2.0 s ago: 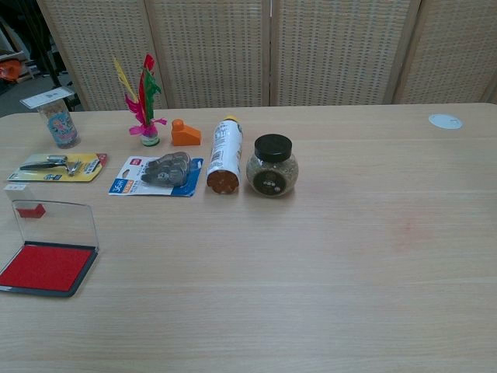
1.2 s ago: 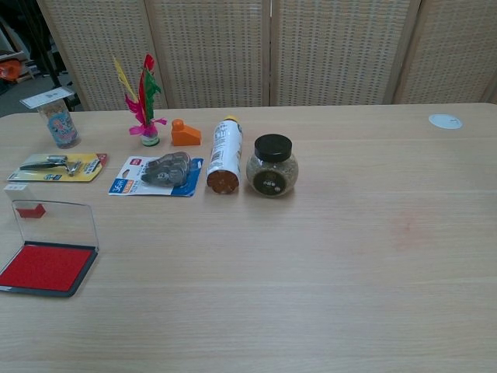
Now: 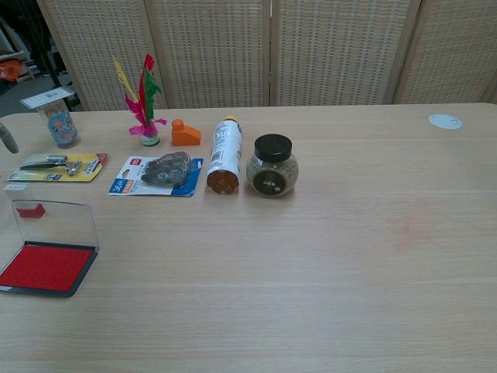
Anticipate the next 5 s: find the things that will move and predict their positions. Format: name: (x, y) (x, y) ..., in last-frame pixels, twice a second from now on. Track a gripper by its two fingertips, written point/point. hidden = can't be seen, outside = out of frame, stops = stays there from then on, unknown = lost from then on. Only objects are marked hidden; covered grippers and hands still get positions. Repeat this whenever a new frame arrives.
white stamp with red base: (24, 200) (24, 200) (24, 200) (24, 200) (25, 199) (19, 192) (1, 183) (18, 235) (33, 250) (36, 254) (37, 256)
left gripper: (16, 152)/(0, 166) (16, 167)/(5, 184) (19, 177)/(9, 192) (20, 181)/(14, 193) (20, 182)/(16, 191) (20, 180)/(16, 188) outside (7, 217)/(0, 228) (26, 233)/(18, 242) (28, 238)/(20, 247) (32, 244)/(24, 253)

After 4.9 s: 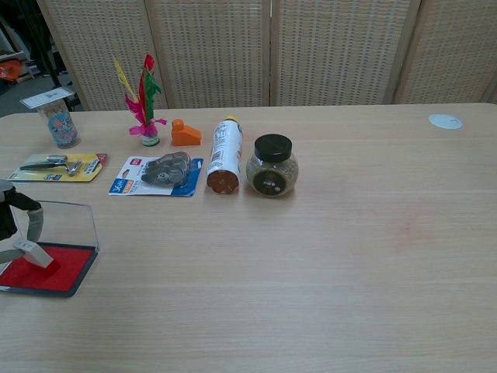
white stamp with red base: (37, 256) (37, 256) (38, 255) (39, 249) (14, 186) hidden (0, 210) (0, 219) (0, 226) stops
left gripper: (31, 243)/(23, 253) (34, 246)/(26, 255) (36, 244)/(29, 254) (34, 240)/(26, 250) (0, 170)/(0, 180) outside outside outside outside outside outside

